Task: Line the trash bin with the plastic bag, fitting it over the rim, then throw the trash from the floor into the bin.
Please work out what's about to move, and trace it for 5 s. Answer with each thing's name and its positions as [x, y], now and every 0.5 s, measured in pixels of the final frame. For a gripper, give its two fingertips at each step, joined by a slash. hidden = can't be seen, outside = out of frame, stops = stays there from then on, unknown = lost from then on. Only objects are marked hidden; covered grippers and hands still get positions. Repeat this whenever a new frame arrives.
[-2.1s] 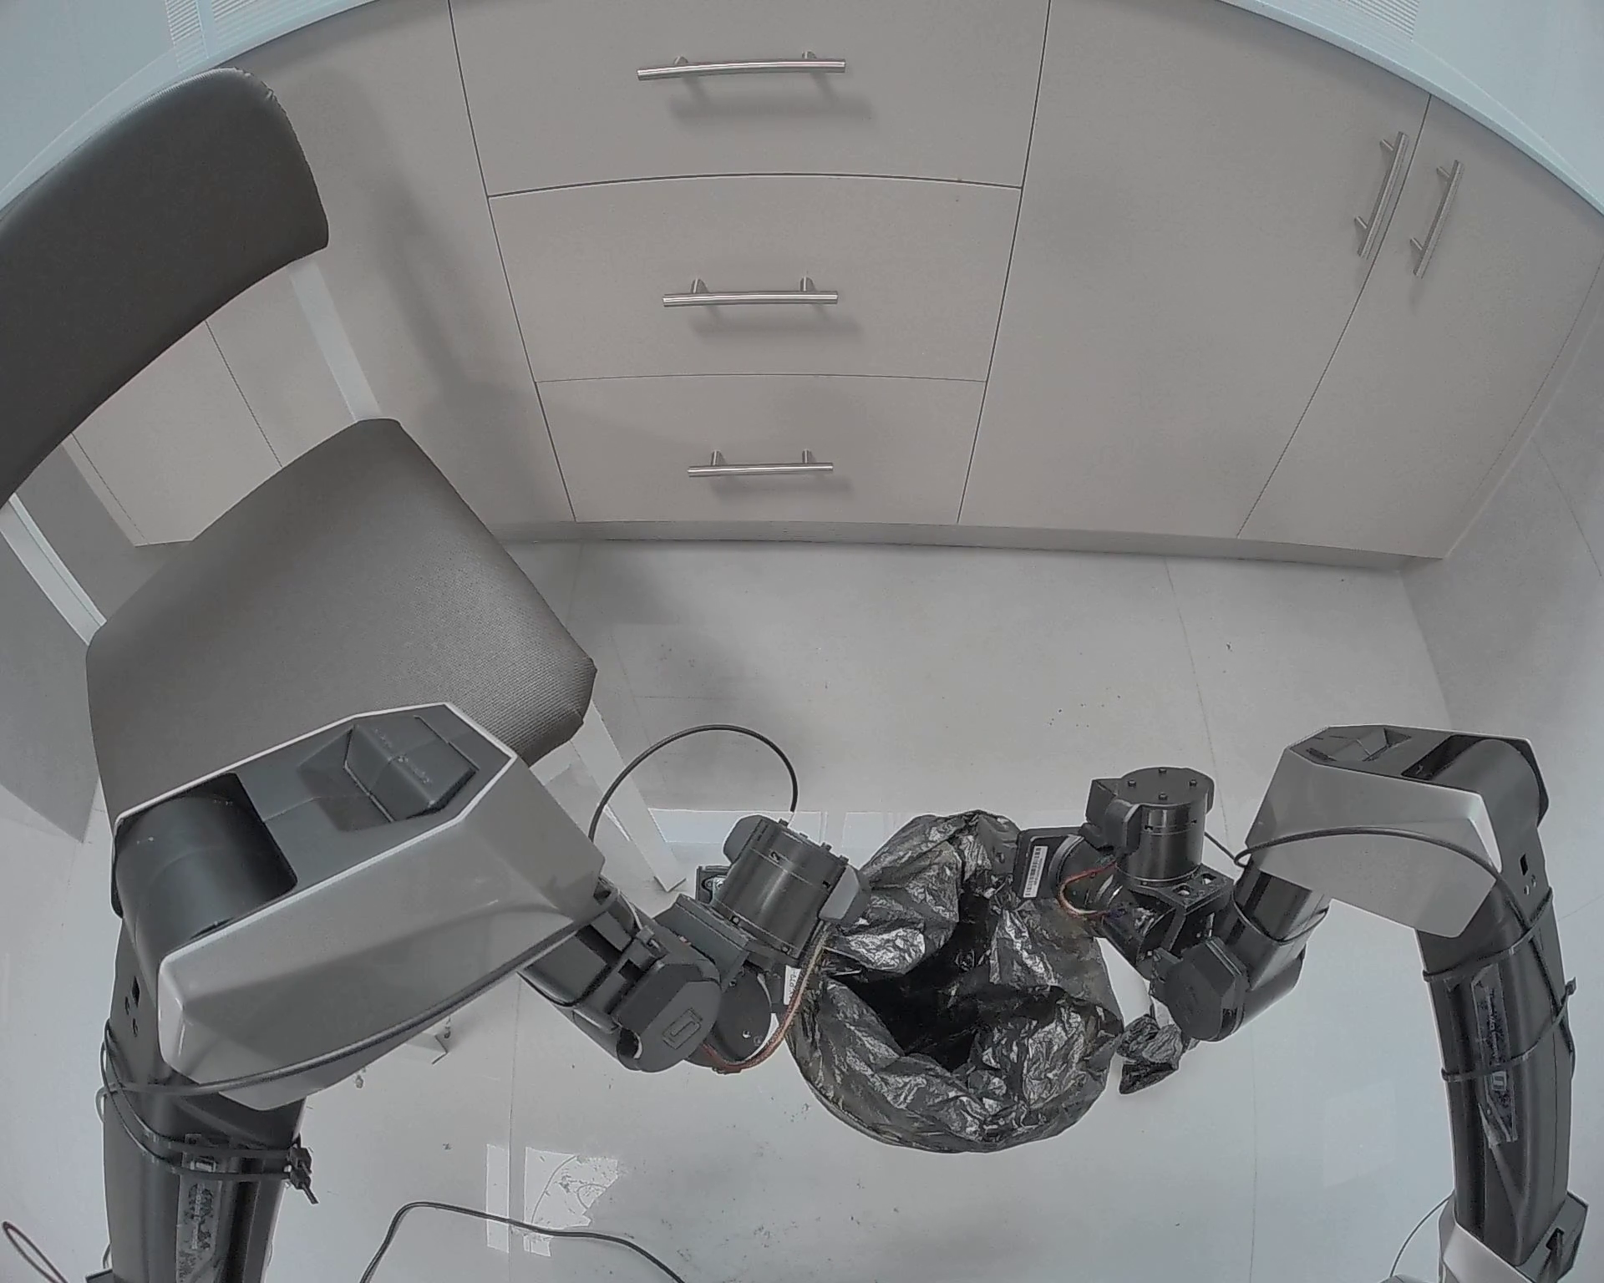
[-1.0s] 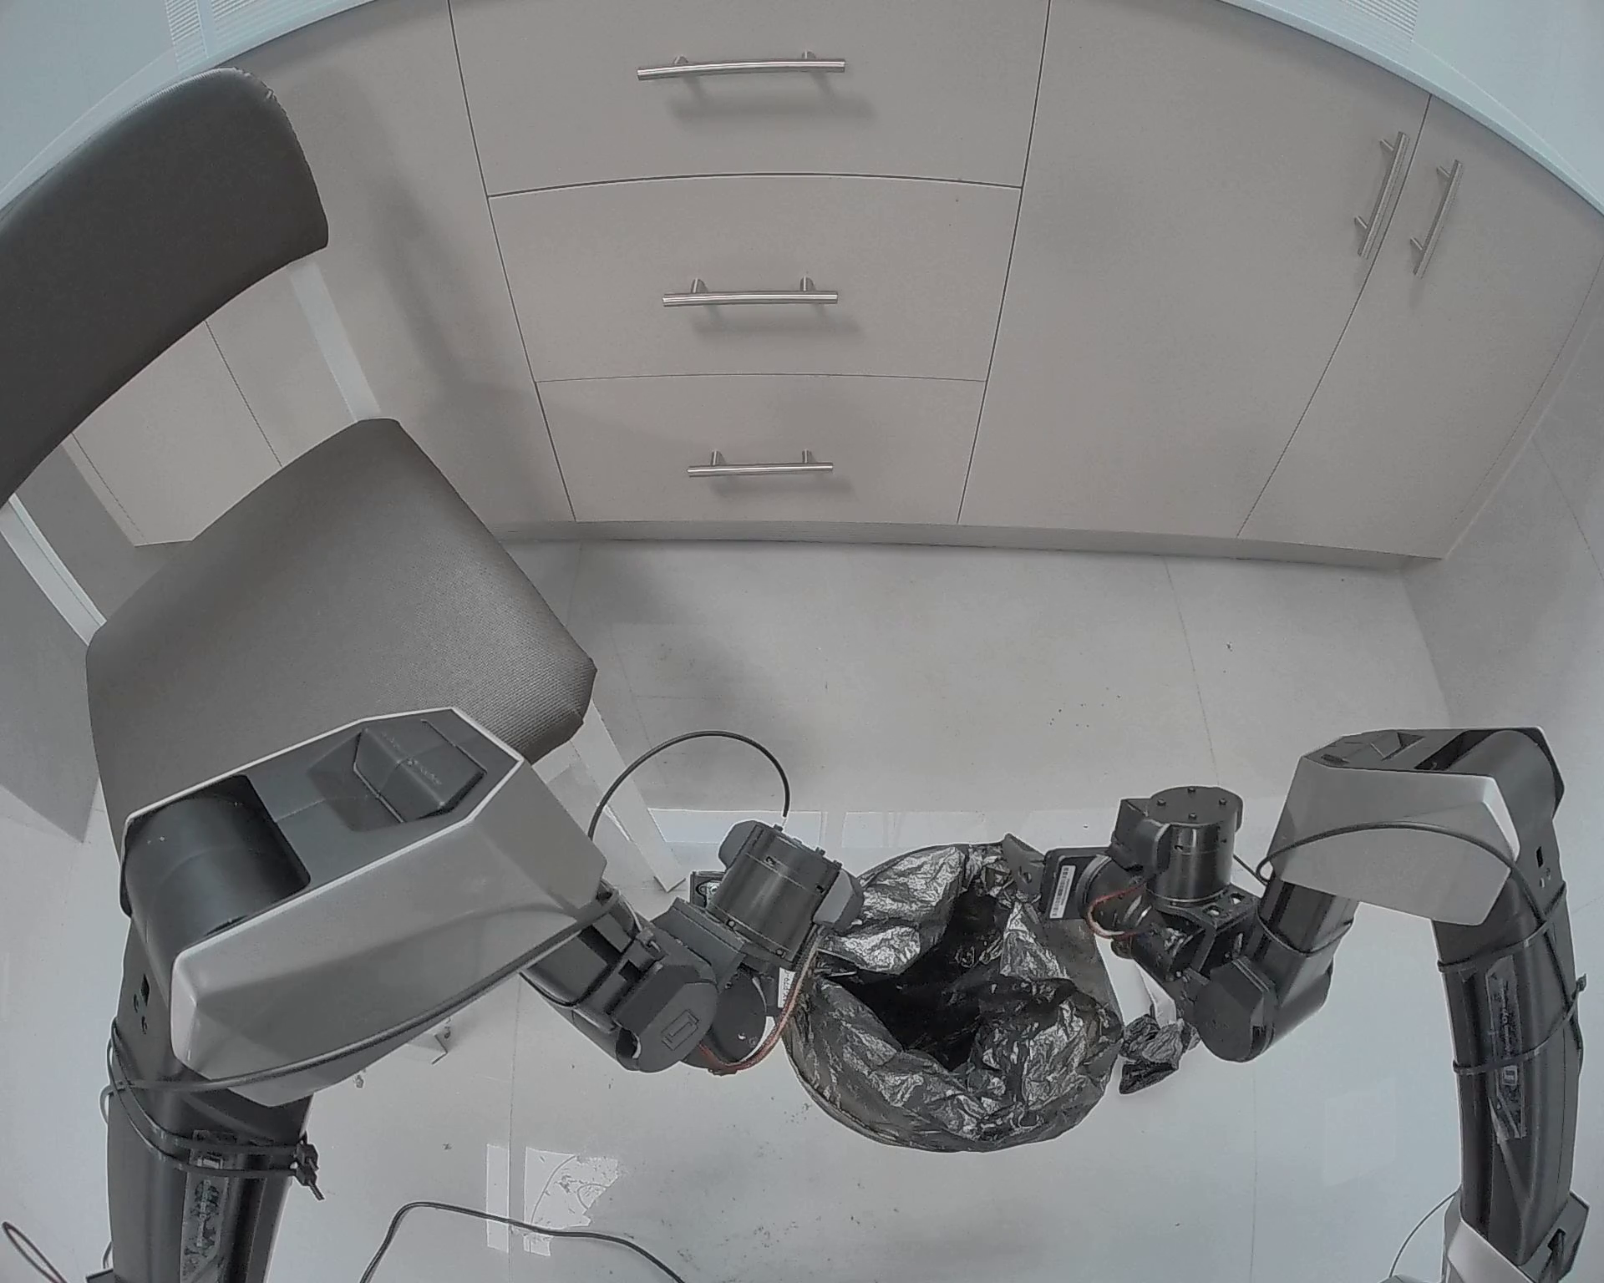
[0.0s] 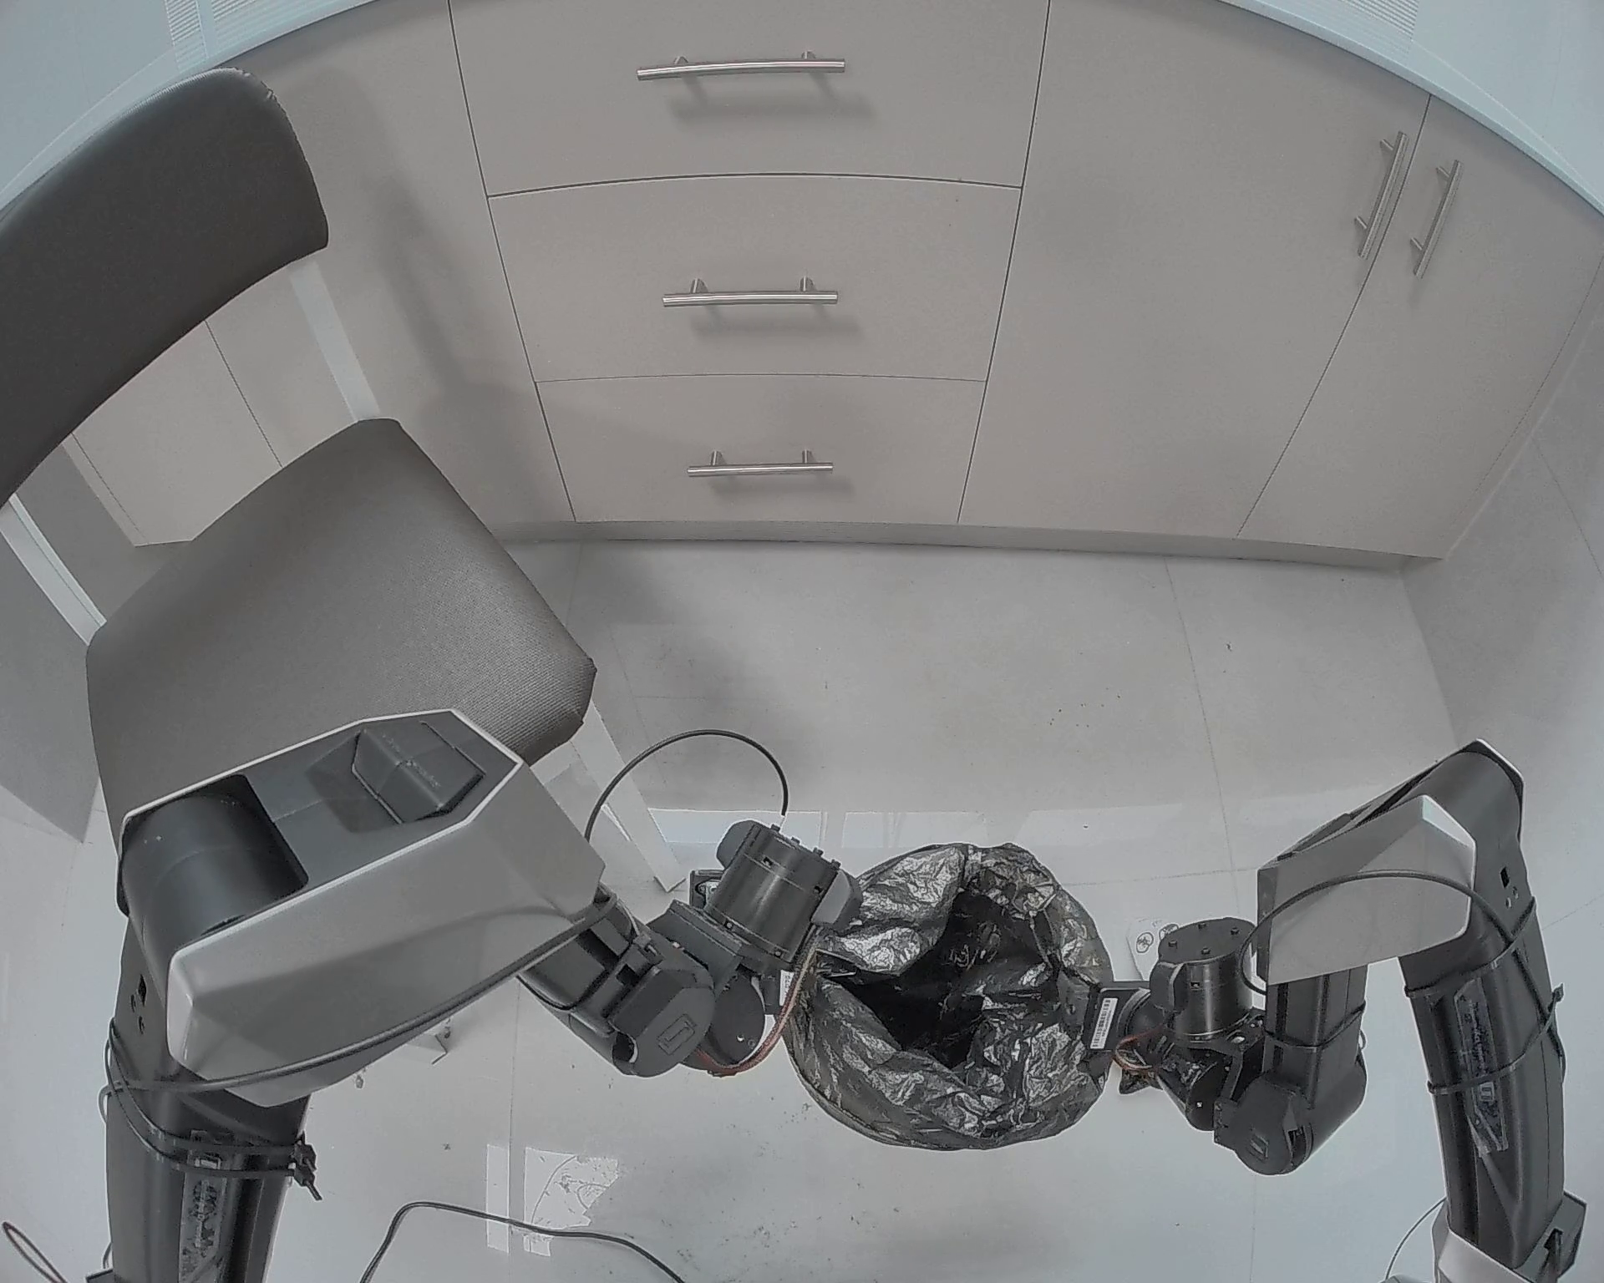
robot's left gripper: [654, 954]/[783, 959] [653, 955]/[782, 960] [655, 953]/[783, 958] [655, 953]/[783, 958] [654, 953]/[783, 958] [655, 954]/[784, 958] [654, 957]/[782, 961] [656, 961]/[784, 963] [657, 961]/[785, 963] [665, 961]/[800, 966] [677, 960]/[818, 960]
robot's right gripper: [1070, 971]/[1174, 971] [965, 1020]/[1081, 997] [862, 1061]/[980, 1020] [817, 1153]/[930, 1090] [799, 1221]/[907, 1148] [825, 1249]/[932, 1182] [864, 1248]/[975, 1186] [884, 1252]/[999, 1192] [889, 1275]/[1000, 1215] [945, 1260]/[1059, 1198] [1037, 1026]/[1152, 998]

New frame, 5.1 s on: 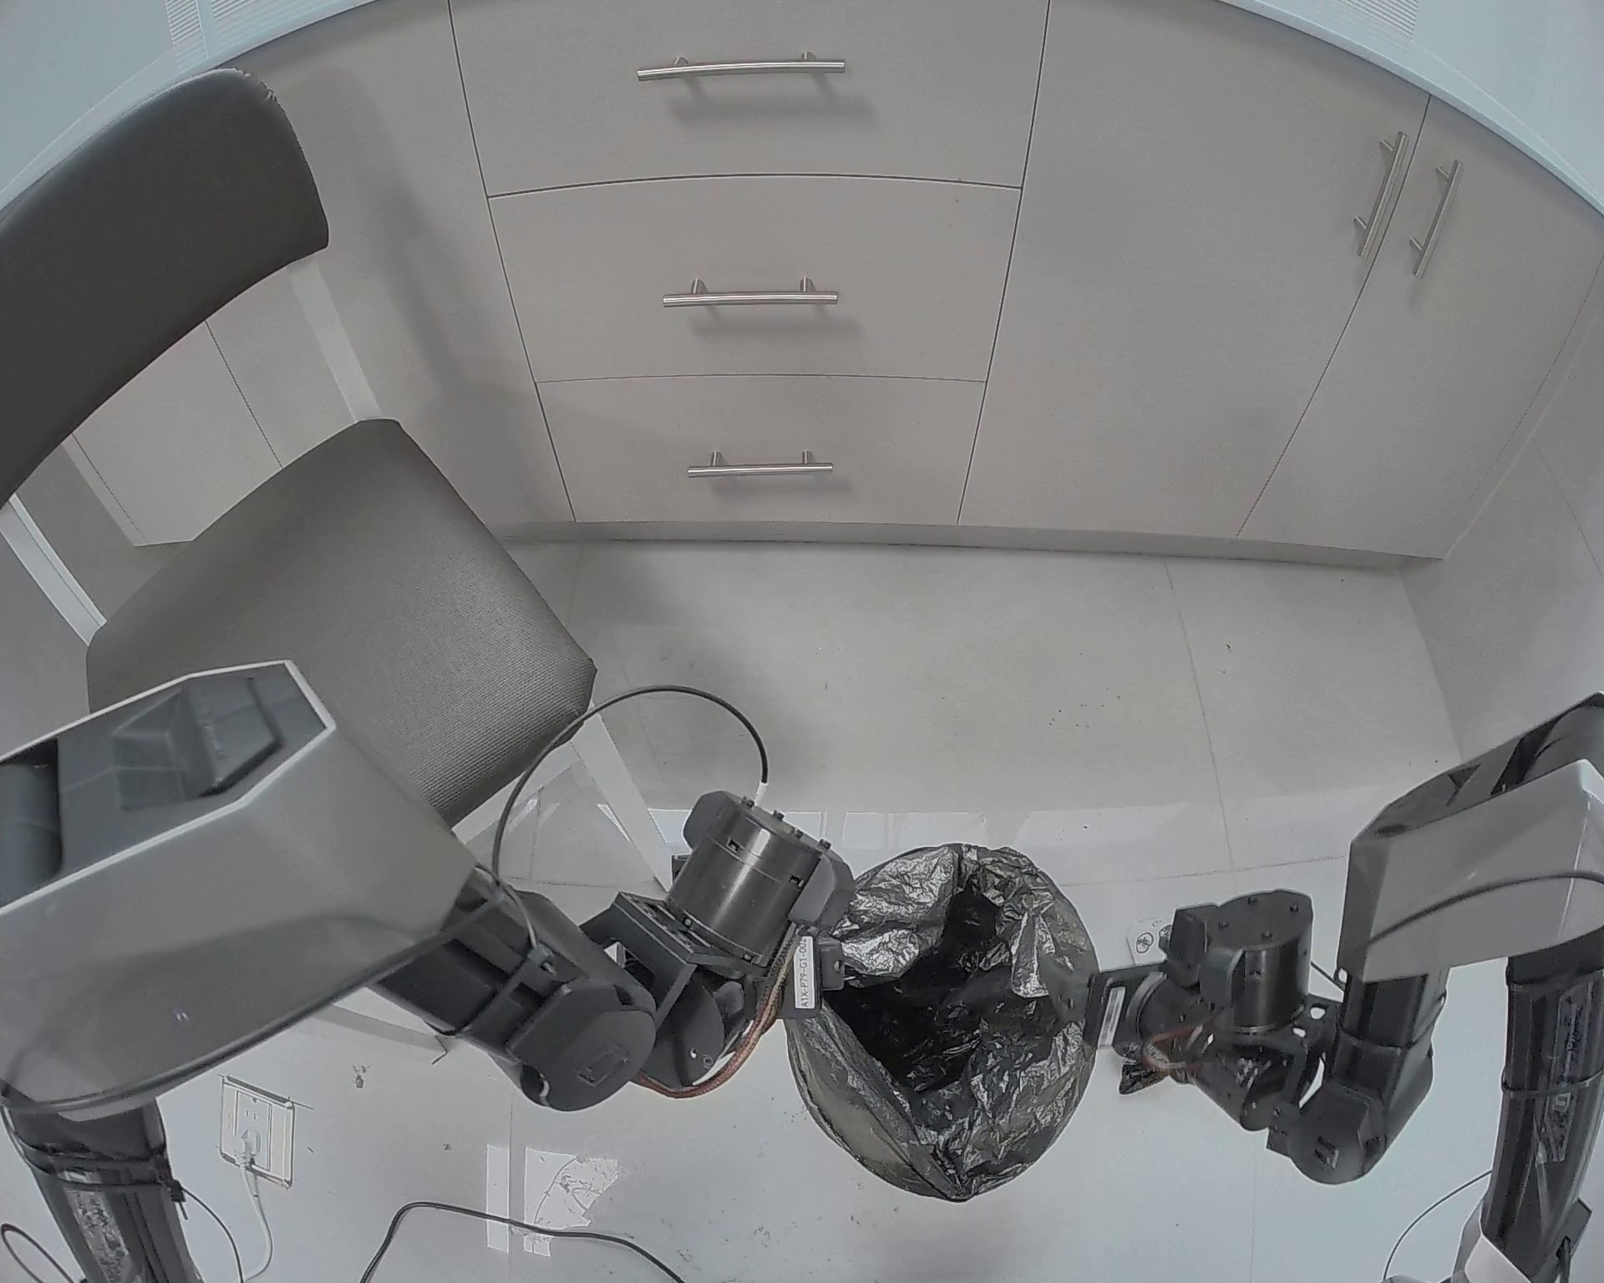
robot's left gripper: [678, 953]/[822, 953] [597, 859]/[769, 863] [303, 780]/[460, 757] [97, 908]/[202, 878] [14, 1000]/[90, 973] [13, 1095]/[95, 1080] [46, 1080]/[142, 1105] [49, 1078]/[150, 1111] stops
robot's right gripper: [1050, 957]/[1162, 941] [1046, 894]/[1151, 889] [1021, 920]/[1125, 917] [1021, 958]/[1124, 952] [1039, 951]/[1140, 949] [1040, 954]/[1141, 951] [1036, 958]/[1137, 955] [1037, 952]/[1138, 949] [1129, 822]/[1228, 835] [1162, 731]/[1251, 750] [1149, 800]/[1233, 807]

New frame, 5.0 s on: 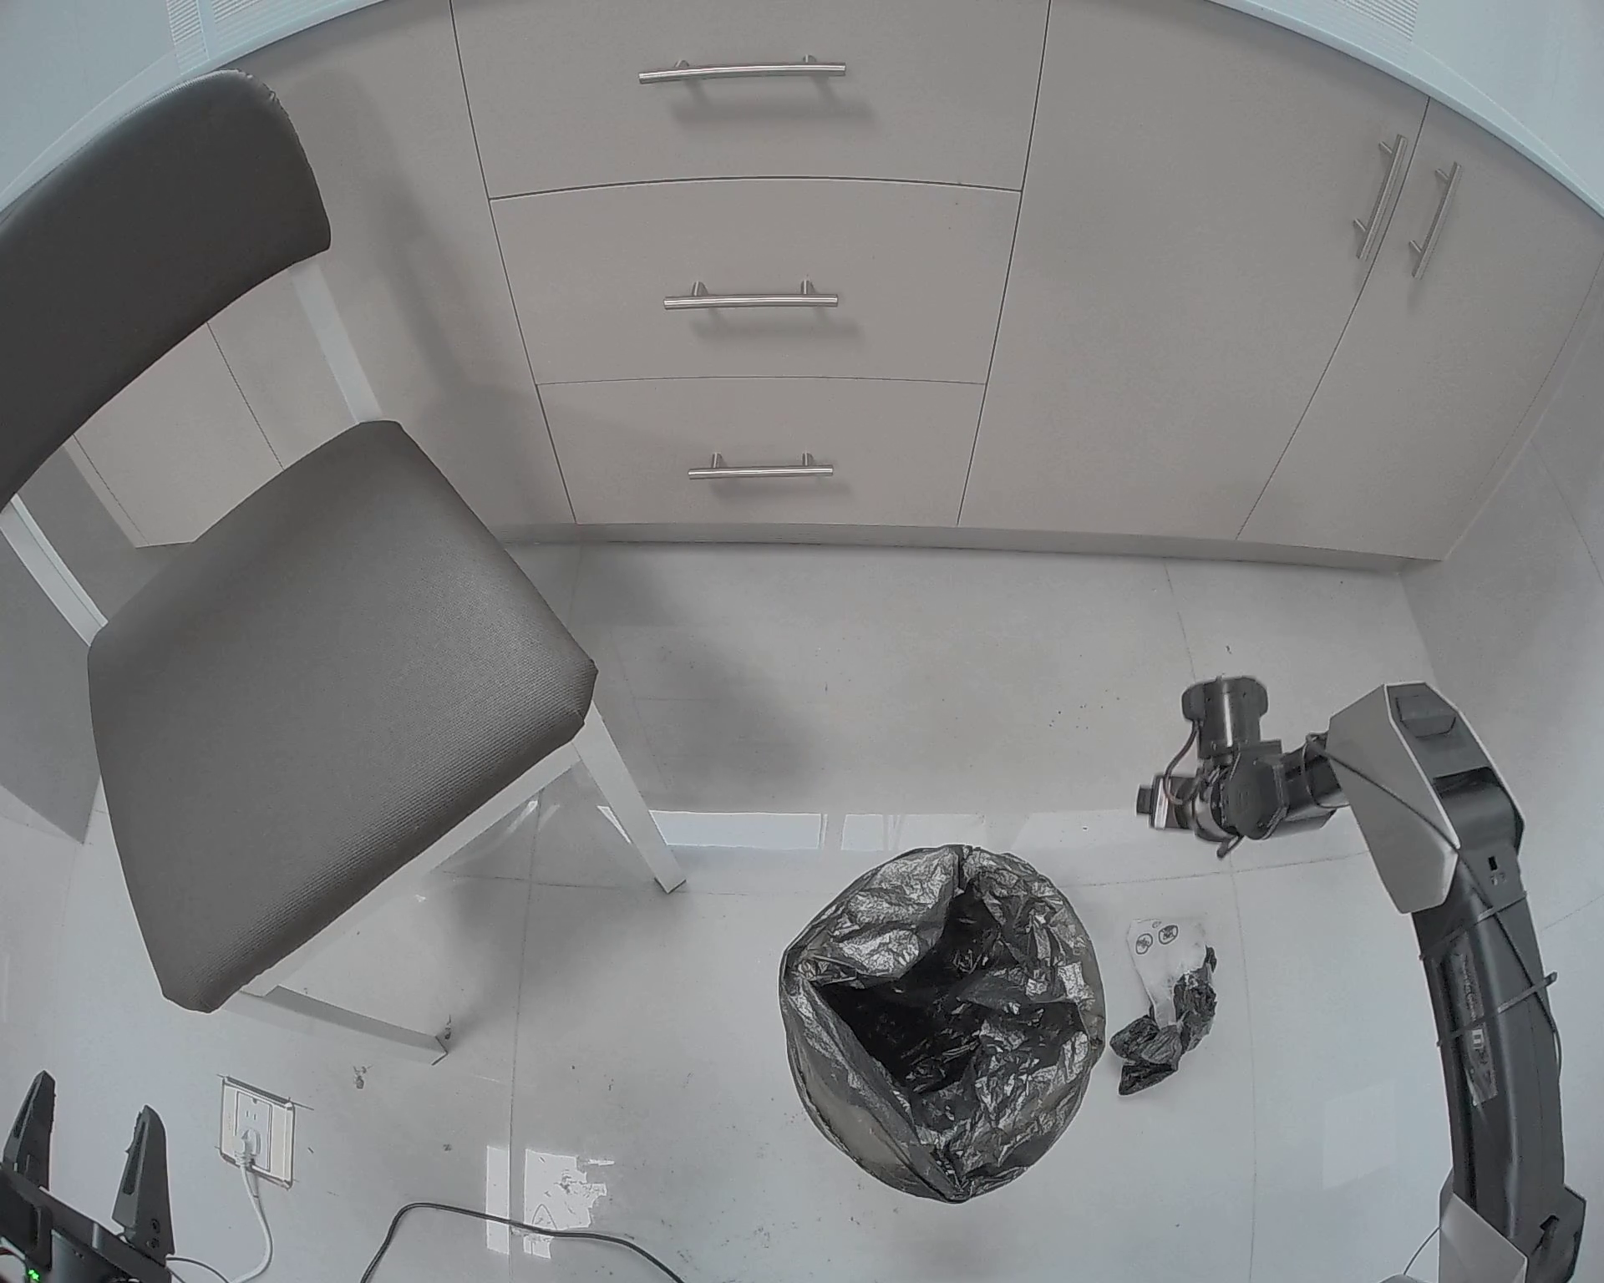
crumpled black and white trash: [1163, 1007] [1166, 1012] [1164, 1011] [1161, 1013] [1178, 1019] [1191, 908] [1158, 860] [1125, 813] [1066, 814] [995, 920] [961, 983]
robot's left gripper: [56, 1082]/[155, 1114] [56, 1082]/[155, 1114] [57, 1082]/[155, 1114] [56, 1082]/[155, 1114] [56, 1081]/[155, 1114] [55, 1081]/[156, 1114] [44, 1082]/[137, 1101] [15, 1076]/[114, 1091] [60, 1080]/[166, 1123] [68, 1085]/[161, 1118] [57, 1082]/[148, 1108]
robot's right gripper: [1149, 800]/[1233, 807] [1144, 1000]/[1225, 990] [1140, 991]/[1220, 982] [1175, 986]/[1187, 984] [1198, 1026]/[1211, 1023] [1217, 864]/[1231, 860] [1162, 765]/[1180, 759] [1128, 740]/[1147, 732] [1064, 771]/[1084, 762] [1000, 888]/[1018, 878] [960, 953]/[977, 942]

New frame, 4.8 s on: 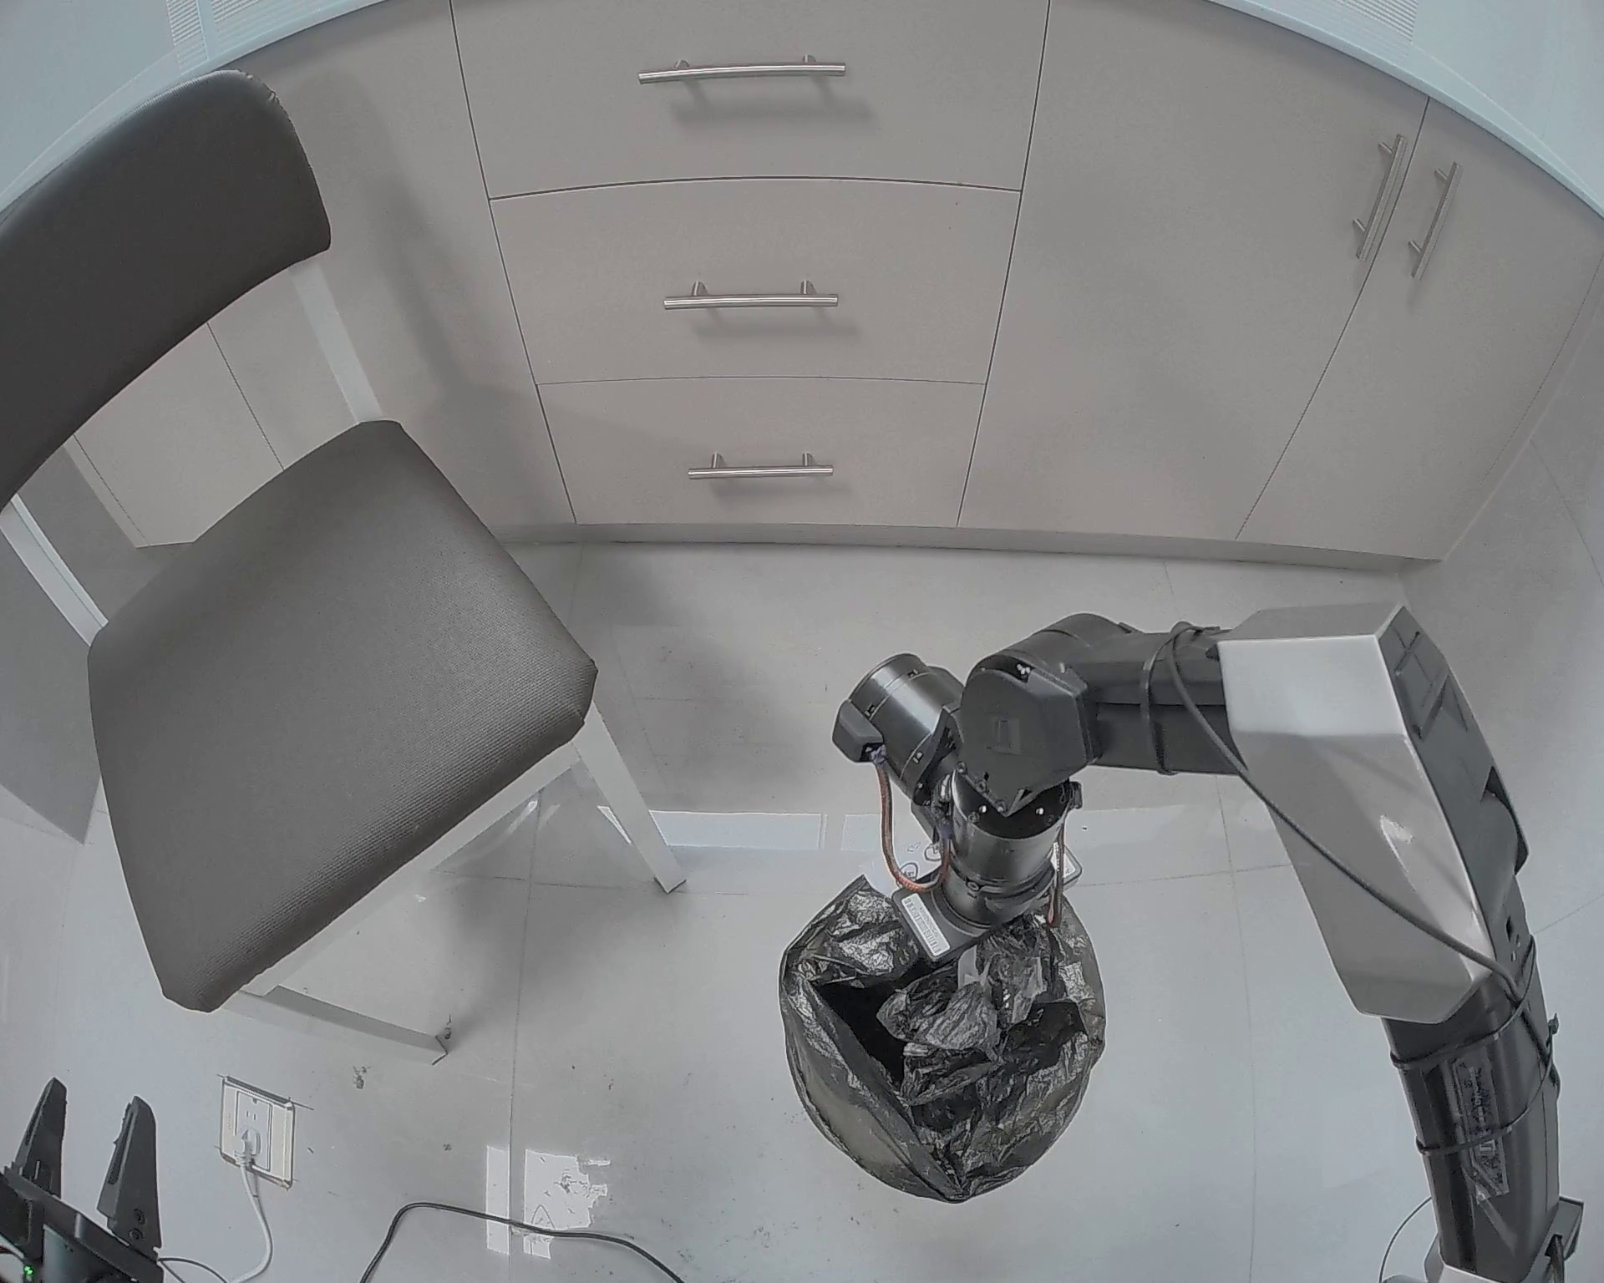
crumpled black and white trash: [965, 977] [955, 992] [954, 999] [959, 1012] stops
robot's left gripper: [66, 1089]/[146, 1105] [53, 1079]/[152, 1111] [52, 1076]/[158, 1116] [70, 1076]/[185, 1134] stops
robot's right gripper: [965, 934]/[982, 924] [956, 966]/[972, 956] [952, 969]/[968, 958] [914, 998]/[1015, 935] [901, 998]/[1010, 932] [949, 997]/[965, 987] [955, 1008]/[961, 1005] [952, 1025]/[957, 1022] stops

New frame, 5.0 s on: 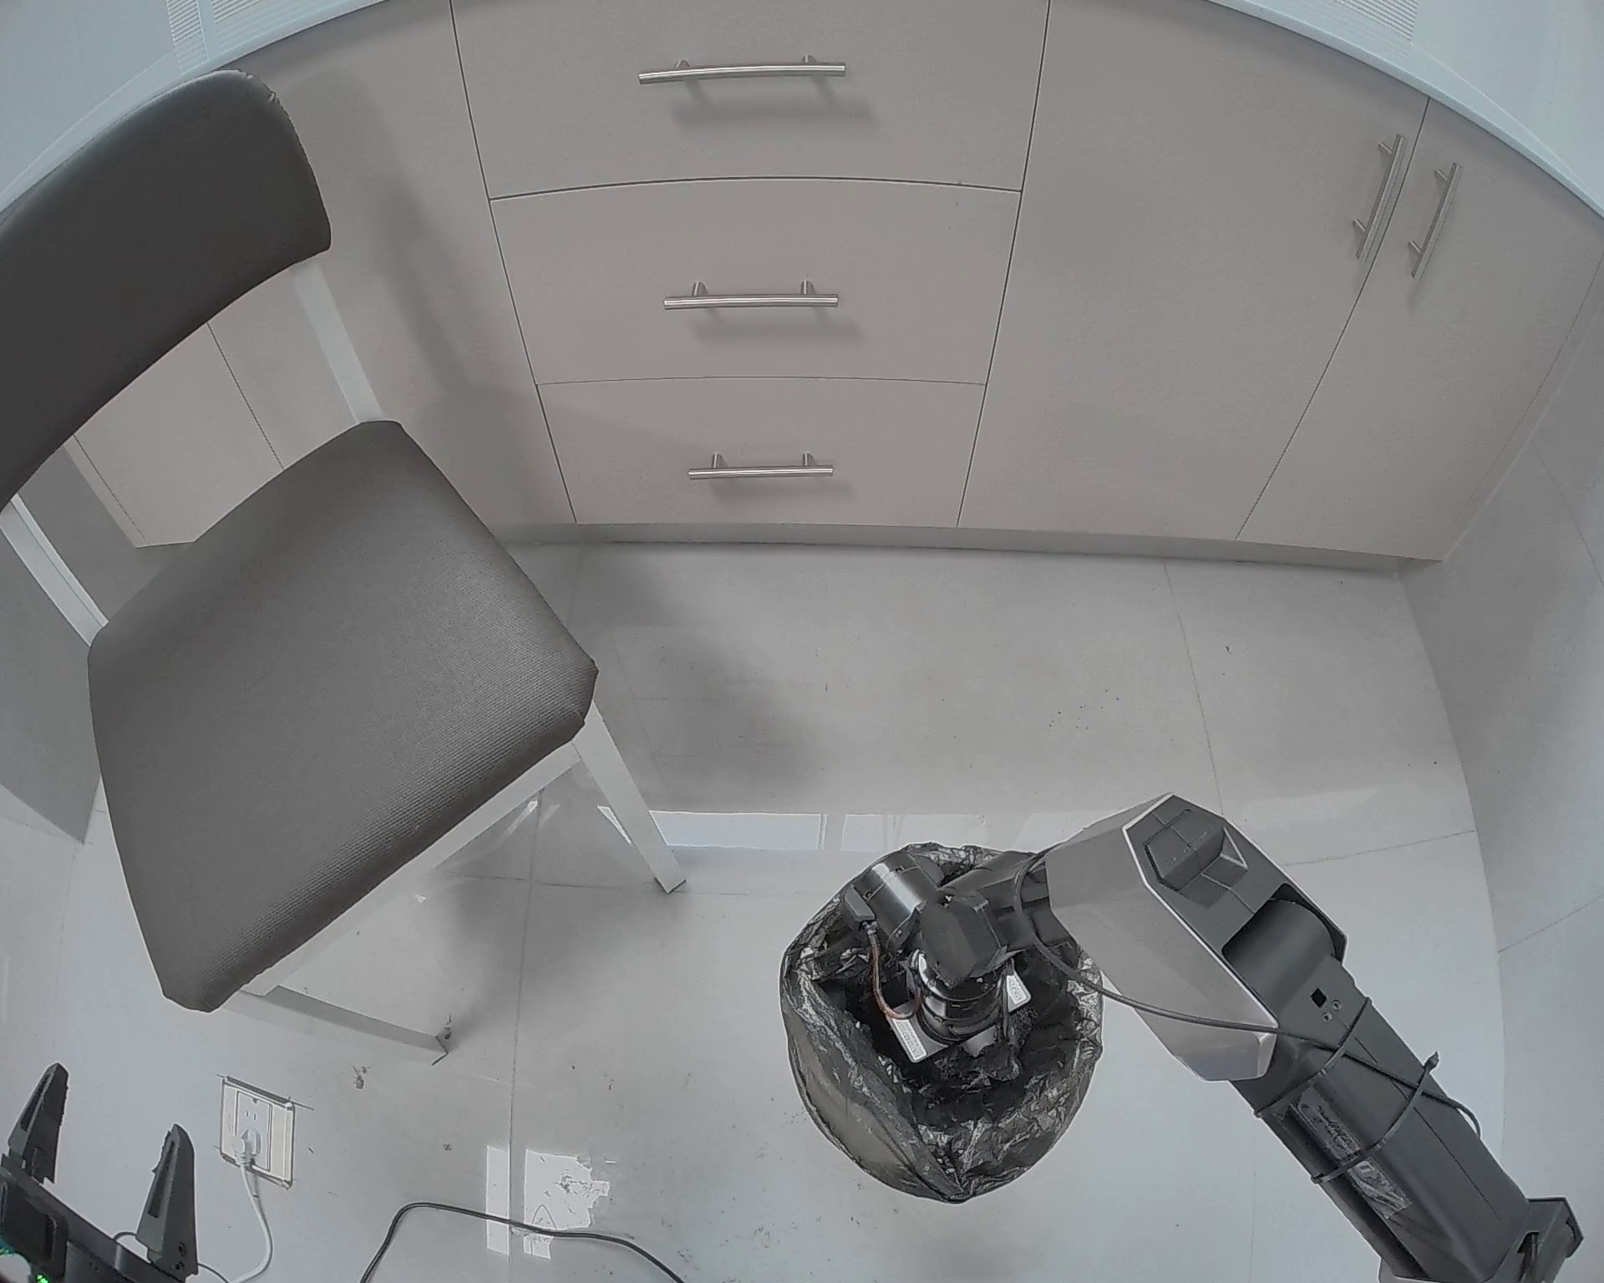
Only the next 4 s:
robot's right gripper: [954, 1028]/[959, 1025] [976, 945]/[981, 942] [1096, 730]/[1103, 726] [1538, 589]/[1543, 584] outside outside outside outside outside

